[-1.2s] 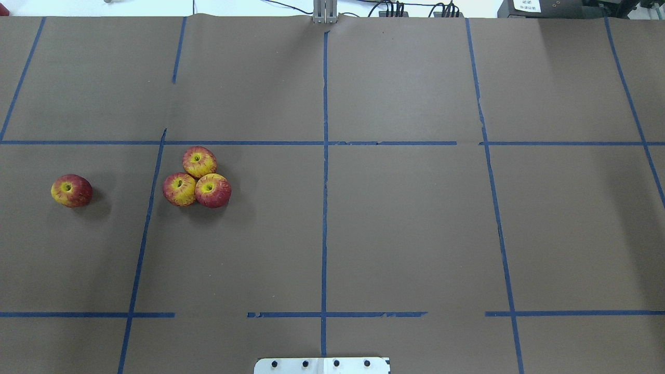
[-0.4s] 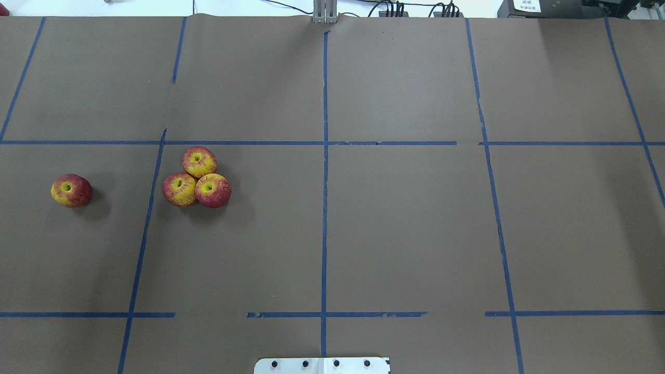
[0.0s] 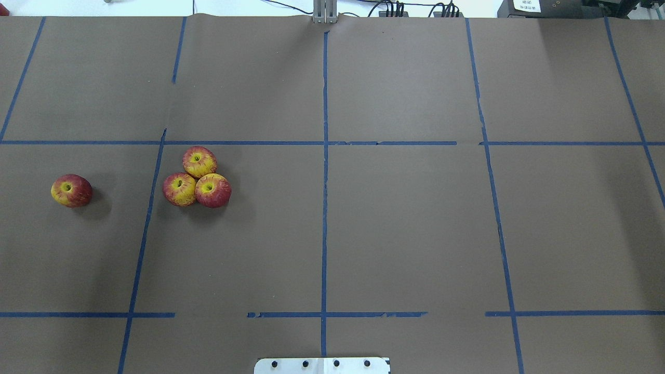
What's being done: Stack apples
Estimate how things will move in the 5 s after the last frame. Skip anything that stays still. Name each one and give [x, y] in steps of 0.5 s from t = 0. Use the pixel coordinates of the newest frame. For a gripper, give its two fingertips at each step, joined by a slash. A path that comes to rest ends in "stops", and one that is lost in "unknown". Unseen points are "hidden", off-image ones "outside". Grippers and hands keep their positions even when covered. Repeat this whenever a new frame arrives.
red-yellow apple: [72, 191] [72, 191] [72, 191] [72, 191] [72, 191] [72, 191] [74, 192] [103, 180] [157, 167] [184, 172] [184, 172]
robot's left gripper: outside outside [22, 166]/[63, 159] [47, 177]/[88, 171] [44, 180]/[85, 174] [47, 188]/[88, 183] [58, 192]/[89, 188] [88, 180]/[117, 173] [150, 171]/[180, 161] [169, 176]/[198, 167] [170, 176]/[199, 167]

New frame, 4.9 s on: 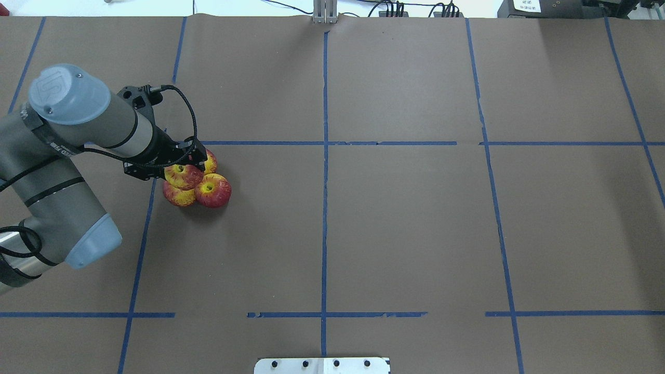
robot's left gripper: [169, 176]/[199, 167] [173, 176]/[202, 167] [170, 176]/[206, 165] [141, 148]/[183, 136] [33, 115]/[82, 112] outside outside outside stops

